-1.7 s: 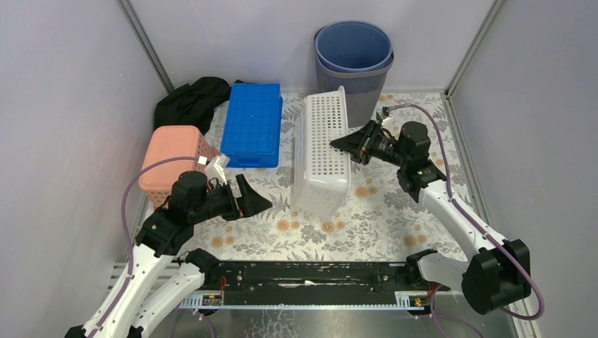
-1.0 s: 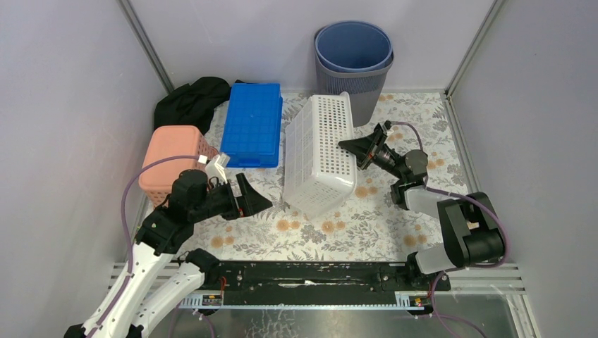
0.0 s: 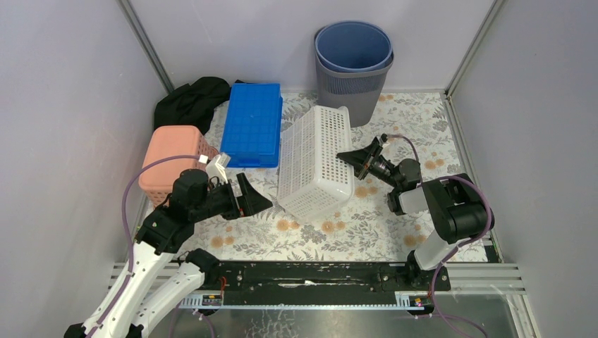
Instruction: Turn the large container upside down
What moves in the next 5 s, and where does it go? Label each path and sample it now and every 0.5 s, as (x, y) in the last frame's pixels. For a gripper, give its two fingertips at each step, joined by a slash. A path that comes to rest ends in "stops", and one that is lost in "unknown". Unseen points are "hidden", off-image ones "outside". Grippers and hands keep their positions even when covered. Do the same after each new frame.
white perforated basket: (316, 163) (315, 165) (315, 165) (312, 167) (310, 169) (304, 172) (304, 172) (306, 171) (309, 171) (320, 173) (333, 176)
robot's right gripper: (337, 154)/(336, 156) (338, 157)/(337, 161) (338, 160)/(338, 163) (338, 164)/(338, 168) (338, 169)/(339, 173) (339, 179)/(339, 182) (339, 183)/(339, 184) (340, 183)/(340, 184) (344, 186)/(344, 186) (355, 188)/(355, 188) (370, 195)/(370, 195)

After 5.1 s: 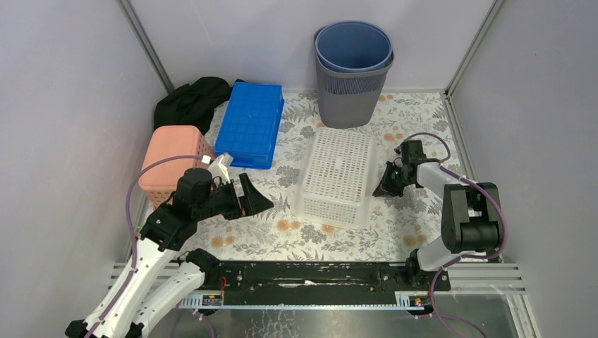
white perforated basket: (337, 176) (353, 175) (371, 167) (375, 166) (375, 166) (375, 166) (375, 166) (383, 166) (405, 162) (424, 161) (434, 160)
robot's right gripper: (375, 194)/(375, 194) (391, 192)/(391, 192) (409, 183)/(409, 183) (420, 177)/(420, 177) (415, 139)/(432, 147) (305, 154)/(320, 155) (304, 182)/(317, 182) (327, 183)/(345, 183) (346, 171)/(368, 174) (366, 161)/(389, 166) (377, 153)/(400, 160)

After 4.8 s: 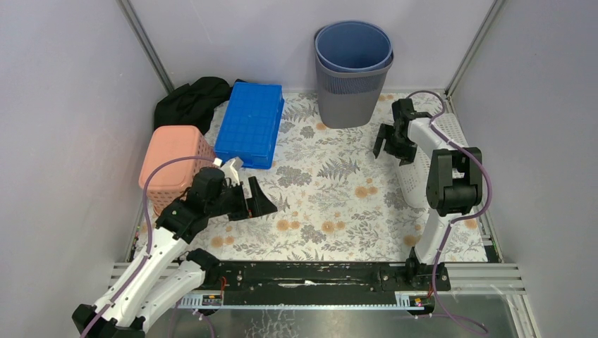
white perforated basket: (434, 160) (434, 160) (434, 160) (434, 160) (433, 158) (433, 147) (434, 134) (434, 123) (433, 118) stops
robot's left gripper: (257, 212)/(276, 208) (258, 210)/(277, 206) (259, 210)/(278, 206) (261, 210)/(280, 207) (264, 211)/(283, 207) (265, 212)/(284, 208) (266, 206)/(285, 202) (267, 202)/(287, 199) (269, 194)/(289, 190) (267, 195)/(287, 190) (260, 202)/(277, 198)
robot's right gripper: (377, 158)/(399, 164) (381, 148)/(404, 155) (398, 166)/(425, 178) (403, 184)/(426, 200) (410, 179)/(432, 195) (410, 164)/(431, 179) (410, 146)/(431, 161) (409, 139)/(428, 154) (409, 127)/(428, 143) (395, 143)/(413, 159) (386, 164)/(404, 178)

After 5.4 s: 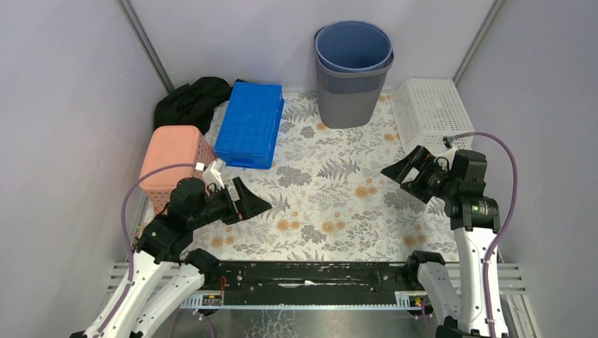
robot's left gripper: (254, 210)/(271, 205) (260, 213)/(277, 206) (278, 181)/(296, 175) (297, 130)/(314, 125) (306, 107)/(318, 97) (308, 97)/(317, 86) (305, 106)/(314, 95) (302, 109)/(310, 99) stops
robot's right gripper: (383, 171)/(400, 184) (379, 175)/(395, 188) (386, 144)/(402, 159) (394, 96)/(411, 114) (392, 77)/(403, 94) (390, 61)/(398, 78) (390, 62)/(396, 76) (391, 65)/(398, 73) (393, 70)/(398, 74) (395, 74)/(396, 74) (393, 79)/(394, 79)

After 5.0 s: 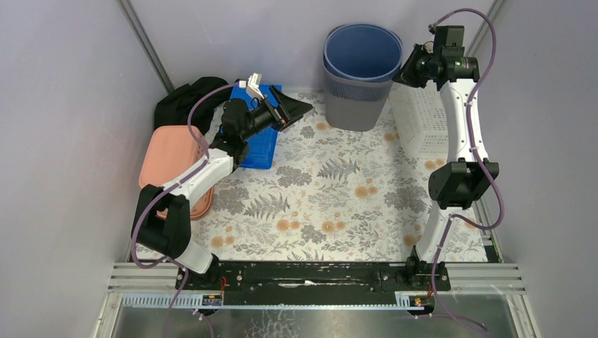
large grey bin with blue liner: (361, 76) (363, 76) (363, 76) (363, 76) (363, 77) (360, 85) (356, 97) (345, 134) (339, 152) (334, 162) (333, 166)
robot's left gripper: (299, 110)/(307, 101) (301, 111)/(310, 103) (299, 118)/(310, 110) (297, 129)/(308, 121) (295, 131)/(306, 122) (295, 133)/(306, 125) (291, 137)/(301, 129) (285, 141)/(296, 134) (281, 143)/(292, 136) (288, 145)/(300, 137) (288, 136)/(303, 128)
robot's right gripper: (393, 79)/(394, 79) (391, 82)/(396, 86) (386, 72)/(406, 85) (382, 67)/(398, 82) (384, 66)/(401, 81) (395, 75)/(399, 78) (392, 91)/(396, 93) (382, 122)/(387, 124) (375, 156)/(382, 159) (366, 157)/(382, 165) (362, 164)/(378, 170)

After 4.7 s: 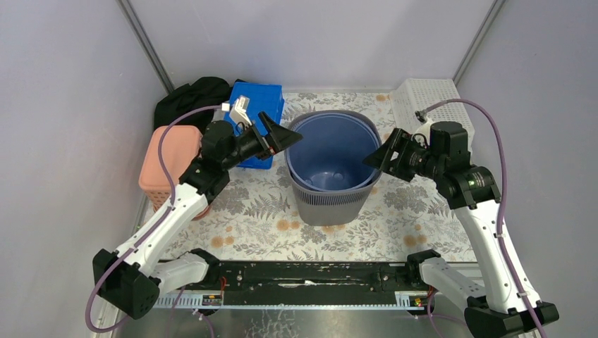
robot's left gripper: (287, 142)/(300, 134) (284, 133)/(301, 126) (273, 145)/(290, 142) (264, 190)/(277, 186) (275, 196)/(280, 188) (282, 184)/(281, 176) (287, 184)/(287, 175) (289, 176)/(291, 166) (292, 162)/(299, 152) (287, 148)/(301, 138) (265, 132)/(283, 126)
robot's right gripper: (364, 160)/(379, 167) (369, 155)/(386, 159) (374, 134)/(392, 137) (364, 114)/(383, 115) (357, 104)/(373, 108) (350, 110)/(364, 114) (352, 123)/(366, 127) (356, 134)/(370, 138) (365, 141)/(379, 146) (370, 154)/(385, 160) (380, 146)/(406, 155)

